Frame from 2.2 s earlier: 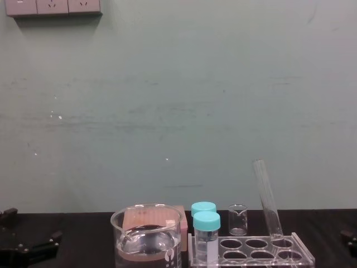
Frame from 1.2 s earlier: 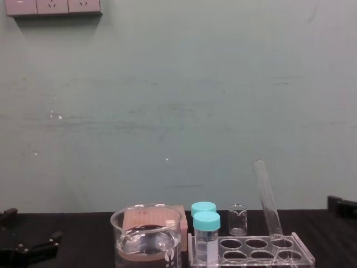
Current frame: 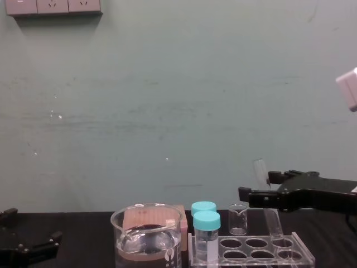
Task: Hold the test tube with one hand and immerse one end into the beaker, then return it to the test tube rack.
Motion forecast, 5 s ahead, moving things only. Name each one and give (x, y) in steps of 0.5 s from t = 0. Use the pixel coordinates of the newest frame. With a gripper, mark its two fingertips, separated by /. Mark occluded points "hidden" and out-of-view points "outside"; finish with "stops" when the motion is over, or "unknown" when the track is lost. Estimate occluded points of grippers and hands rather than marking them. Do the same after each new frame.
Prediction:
glass test tube: (272, 217) (272, 217) (272, 217) (272, 217) (272, 217) (274, 217) (275, 214) (277, 207) (279, 197) (288, 157) (298, 115)
right gripper: (242, 194)/(271, 177) (237, 200)/(266, 184) (238, 199)/(264, 184) (241, 197)/(263, 183) (243, 194)/(262, 182) (248, 191)/(259, 184) (251, 188)/(259, 182) (254, 178)/(262, 173) (258, 164)/(267, 160) (268, 124)/(278, 120) (279, 83)/(290, 79)

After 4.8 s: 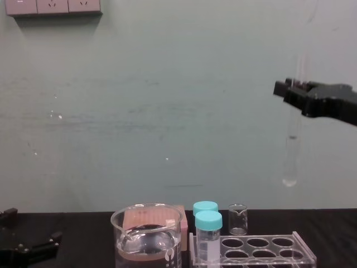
glass test tube: (295, 120) (301, 107) (299, 114) (293, 118) (273, 112) (254, 105) (206, 94) (163, 119) (155, 157) (156, 178) (152, 190)
right gripper: (277, 88)/(288, 84) (282, 74)/(293, 70) (280, 81)/(291, 77) (275, 85)/(285, 81) (256, 78)/(266, 74) (237, 72)/(247, 68) (189, 58)/(199, 54) (143, 80)/(153, 76) (134, 120)/(144, 116) (134, 140)/(143, 136) (130, 153)/(140, 148)

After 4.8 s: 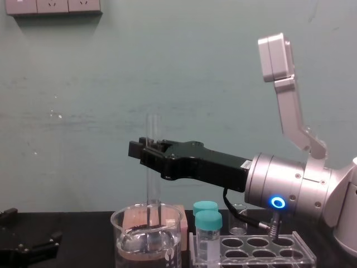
glass test tube: (154, 187) (150, 195) (150, 196) (151, 197) (152, 197) stops
right gripper: (132, 149)/(141, 144) (128, 159)/(137, 153) stops

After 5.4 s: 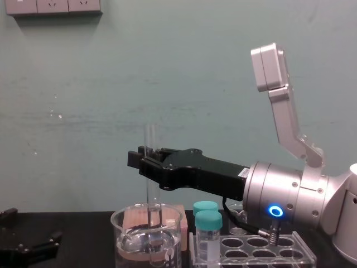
glass test tube: (154, 196) (154, 185) (166, 112) (233, 130) (287, 146) (288, 159) (290, 172) (289, 181) (287, 187) (284, 194) (284, 199)
right gripper: (131, 159)/(140, 154) (131, 147)/(140, 142) (144, 76)/(155, 72) (212, 94)/(223, 89) (267, 110)/(278, 105) (268, 123)/(279, 119) (270, 136)/(281, 132) (269, 146)/(280, 141) (267, 152)/(277, 148) (265, 159)/(275, 154) (264, 164)/(274, 160)

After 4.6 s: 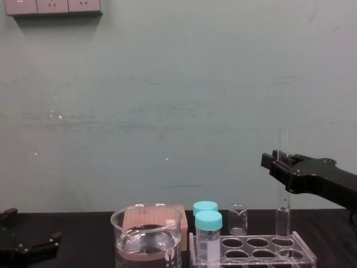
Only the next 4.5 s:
glass test tube: (284, 195) (284, 200) (283, 205) (282, 209) (281, 211) (281, 213) (280, 214) stops
right gripper: (264, 160)/(274, 156) (264, 165)/(274, 161) (263, 171)/(273, 167) (262, 176)/(272, 171) (261, 179)/(271, 174) (261, 181)/(271, 177) (257, 183)/(274, 177) (251, 184)/(279, 175) (284, 102)/(322, 94) (316, 173)/(347, 160)

